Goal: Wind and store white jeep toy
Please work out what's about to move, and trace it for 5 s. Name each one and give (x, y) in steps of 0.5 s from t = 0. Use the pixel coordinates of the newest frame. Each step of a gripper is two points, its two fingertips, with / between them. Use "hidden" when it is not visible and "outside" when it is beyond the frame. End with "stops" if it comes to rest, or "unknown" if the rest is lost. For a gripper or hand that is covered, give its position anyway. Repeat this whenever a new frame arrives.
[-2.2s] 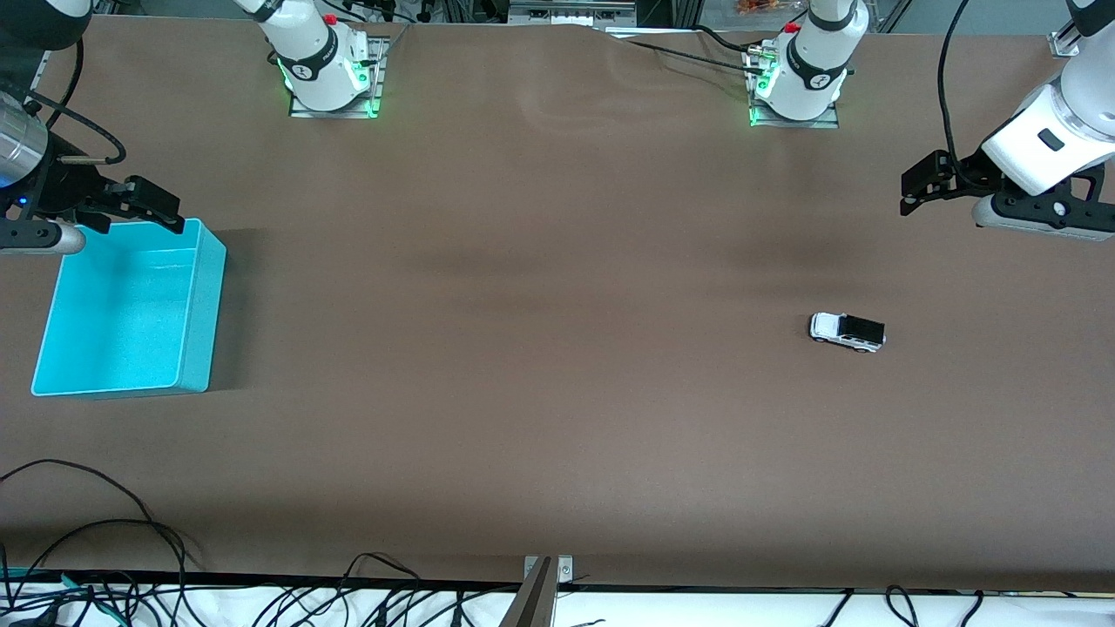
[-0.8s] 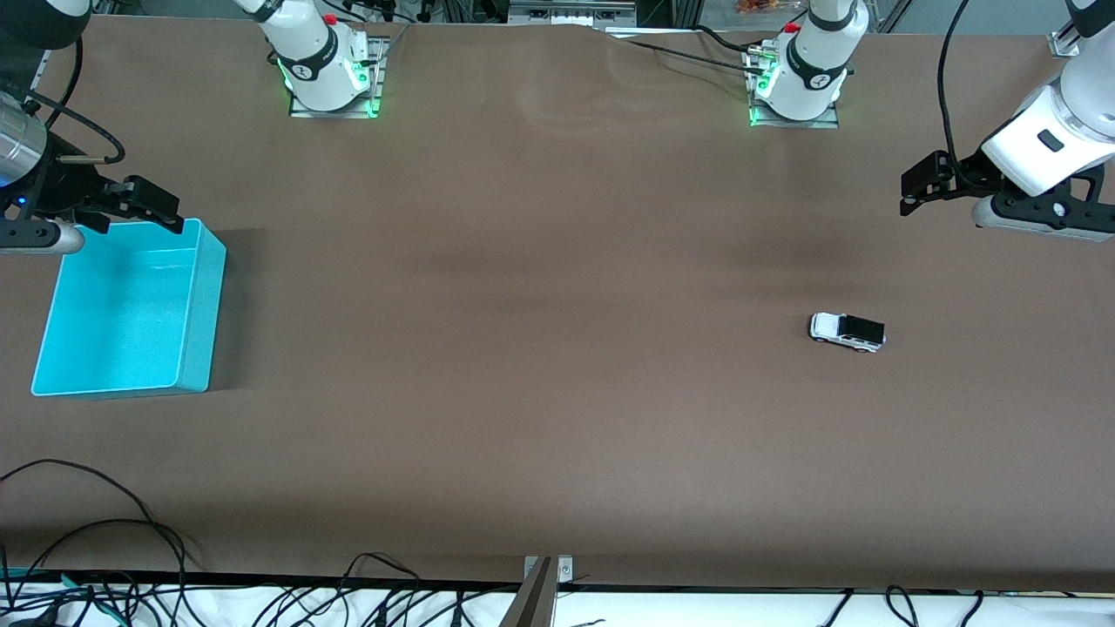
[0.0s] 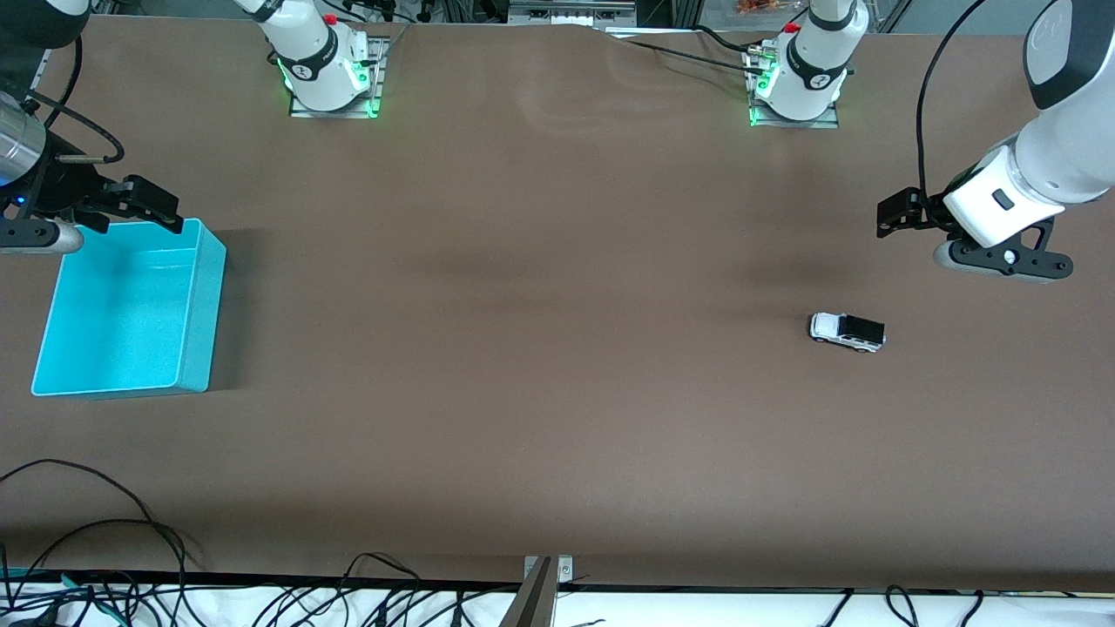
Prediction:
robot's left gripper: (883, 229)/(947, 240) (880, 222)/(946, 234) (880, 221)/(946, 233) (879, 216)/(943, 238) (884, 224)/(937, 263) (903, 246)/(938, 298) (897, 278)/(909, 332) (873, 306)/(870, 353) (858, 305)/(855, 348) (858, 309)/(855, 351) (853, 320)/(852, 343)

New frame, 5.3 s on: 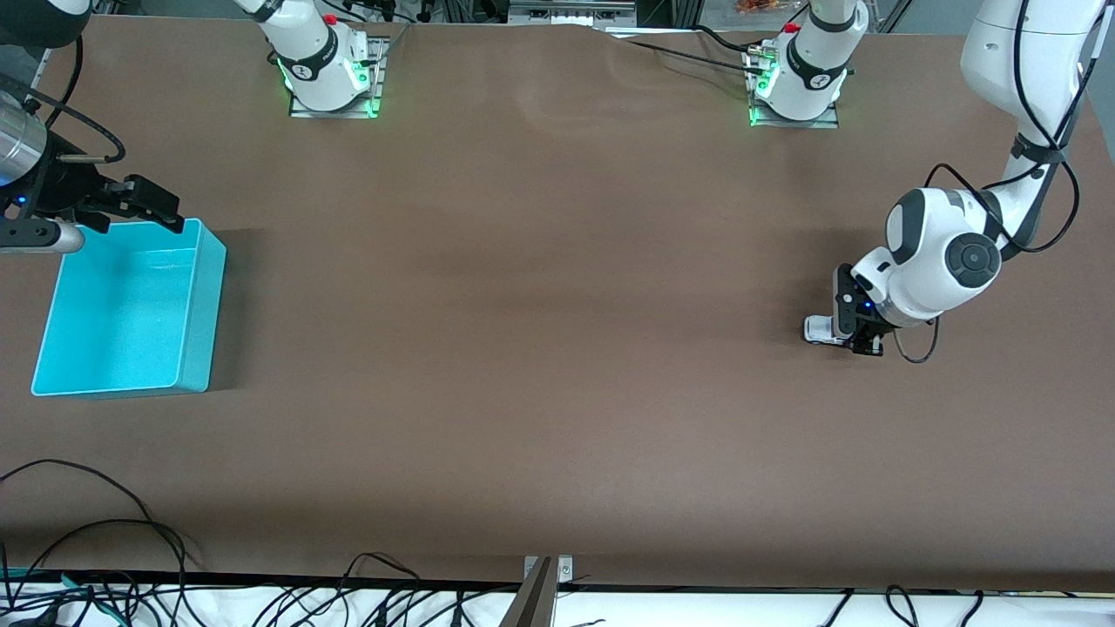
white jeep toy: (841, 333) (830, 331) (835, 331) (863, 331) (902, 330) (927, 328) (947, 325) (953, 324) (950, 324) (943, 325) (921, 333)
robot's left gripper: (848, 320)/(849, 343) (831, 317)/(833, 341) (837, 317)/(840, 341) (874, 317)/(877, 341) (914, 317)/(917, 341) (937, 313)/(939, 337) (961, 310)/(963, 334) (972, 311)/(973, 347) (973, 306)/(974, 350) (957, 307)/(956, 339) (936, 322)/(935, 346)

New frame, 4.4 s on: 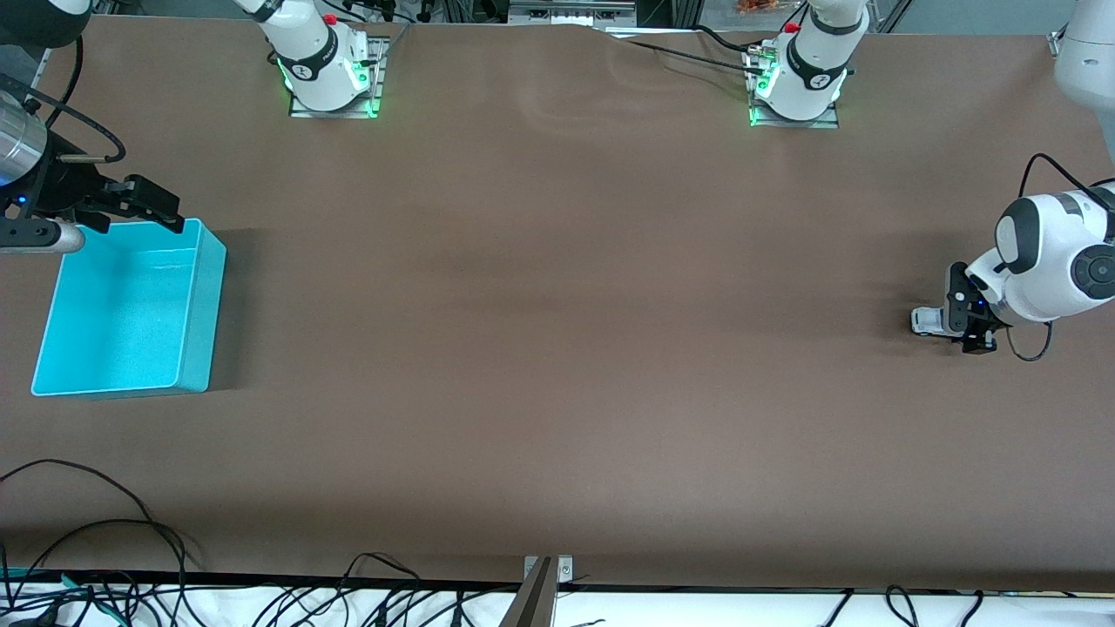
white jeep toy: (948, 324) (925, 331) (884, 338) (864, 339) (887, 336) (929, 333) (937, 331) (947, 331) (952, 329) (928, 326) (871, 320)
robot's left gripper: (960, 301)/(959, 341) (944, 320)/(942, 344) (884, 324)/(885, 349) (865, 325)/(866, 349) (892, 322)/(894, 347) (935, 319)/(936, 343) (943, 319)/(943, 343) (954, 319)/(954, 343) (961, 318)/(961, 342) (986, 305)/(988, 350) (1015, 301)/(1027, 351)

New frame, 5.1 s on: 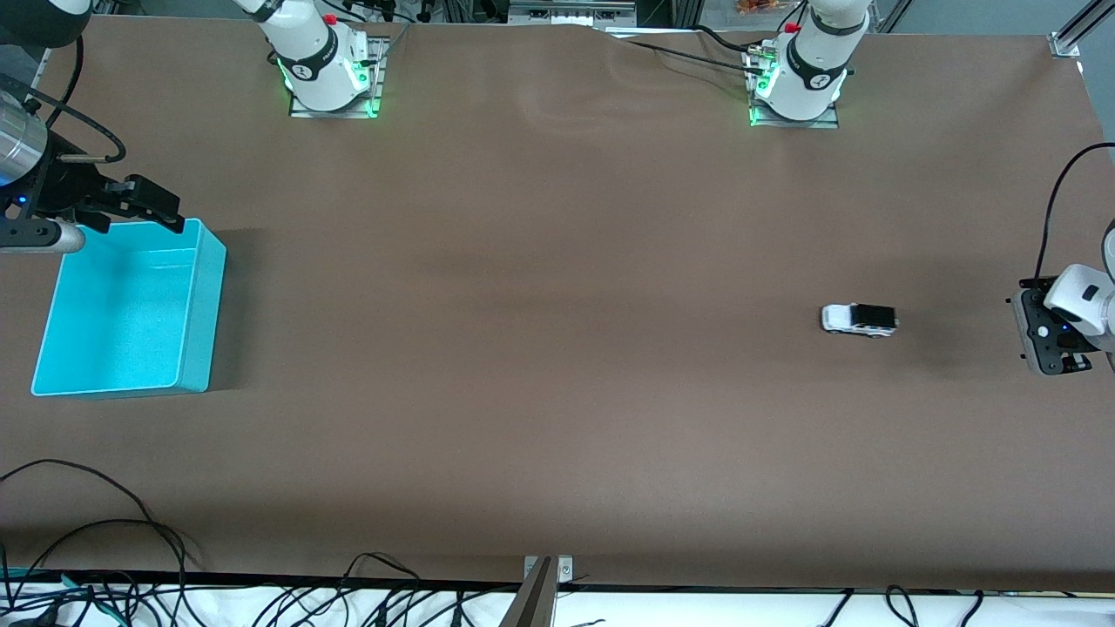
white jeep toy: (859, 319) (777, 311) (692, 303) (606, 296) (536, 289) (496, 285) (486, 284) stops
robot's left gripper: (1013, 302)/(1027, 352) (967, 293)/(993, 343) (888, 265)/(925, 312) (887, 233)/(939, 273) (944, 196)/(1015, 223) (960, 205)/(1037, 224) (960, 188)/(1031, 197) (962, 187)/(1034, 196) (949, 189)/(1021, 199) (937, 187)/(1009, 199) (938, 187)/(1009, 199)
robot's right gripper: (110, 227)/(178, 227) (110, 227)/(178, 227) (109, 227)/(178, 227) (107, 226)/(176, 226) (144, 235)/(211, 232) (250, 248)/(313, 233) (342, 290)/(382, 247) (436, 314)/(446, 264) (474, 308)/(475, 262) (482, 306)/(482, 263) (484, 297)/(484, 272)

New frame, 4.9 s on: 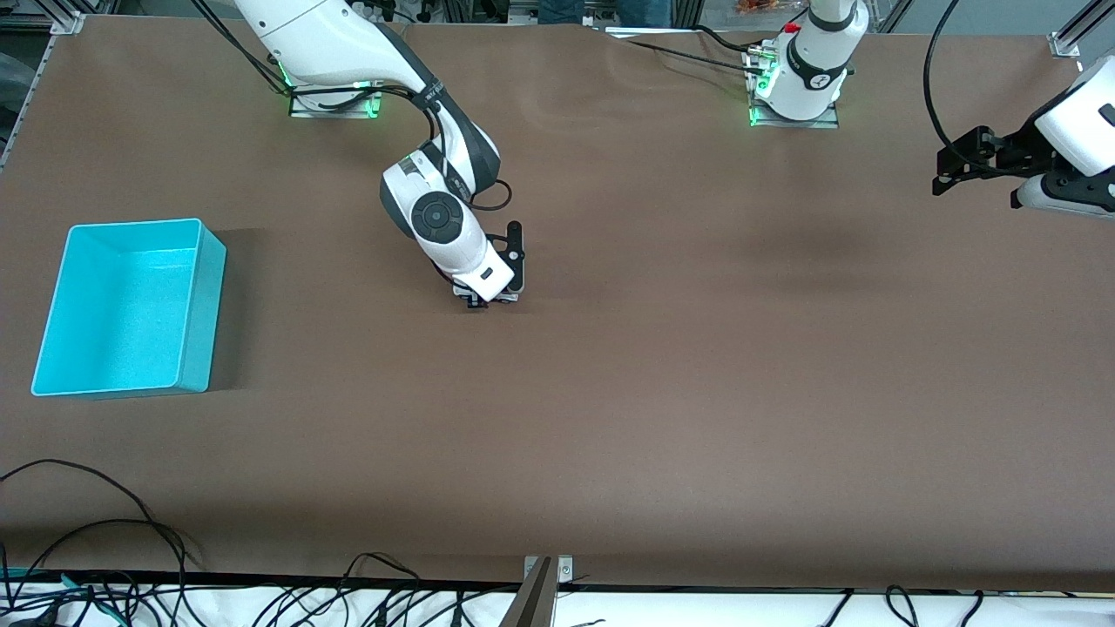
white jeep toy: (486, 286) (467, 298) (374, 293) (259, 269) (154, 244) (104, 244) (116, 260) (142, 269) (154, 274) stops
robot's right gripper: (484, 298)/(484, 268) (467, 309)/(469, 285) (375, 310)/(383, 283) (240, 277)/(252, 248) (133, 257)/(142, 226) (80, 256)/(88, 227) (112, 275)/(119, 249) (142, 280)/(147, 255) (151, 283)/(155, 259) (136, 302)/(142, 257) (99, 316)/(107, 263)

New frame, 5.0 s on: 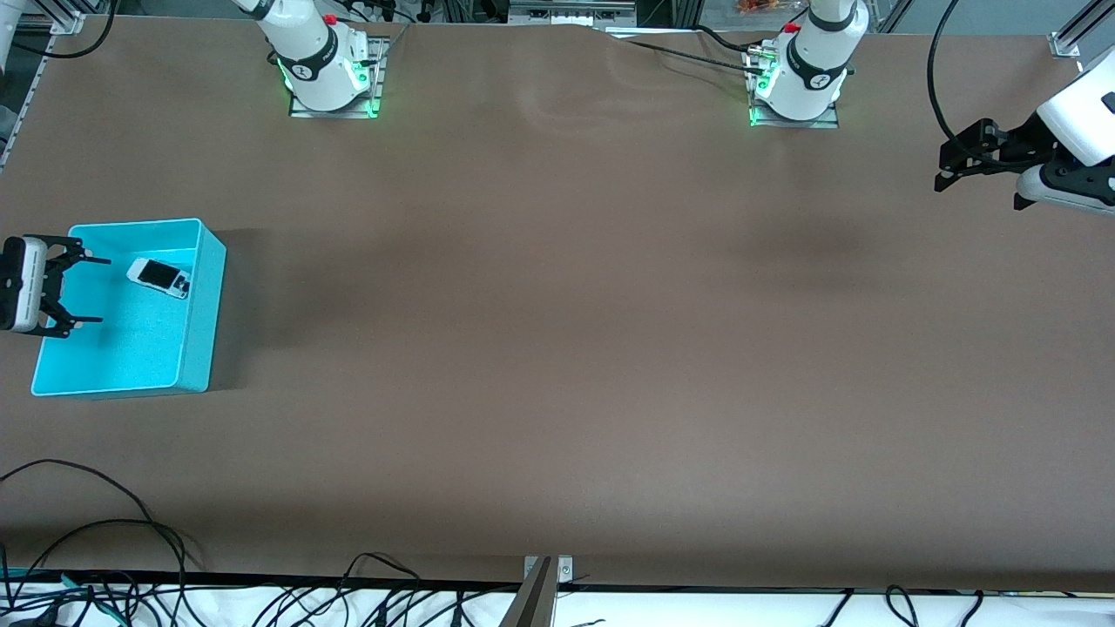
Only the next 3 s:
robot's right gripper: (99, 316)/(107, 263) (113, 309)/(142, 256) (110, 299)/(158, 260) (118, 286)/(184, 265) (85, 233)/(153, 228) (92, 212)/(161, 207) (96, 215)/(164, 211)

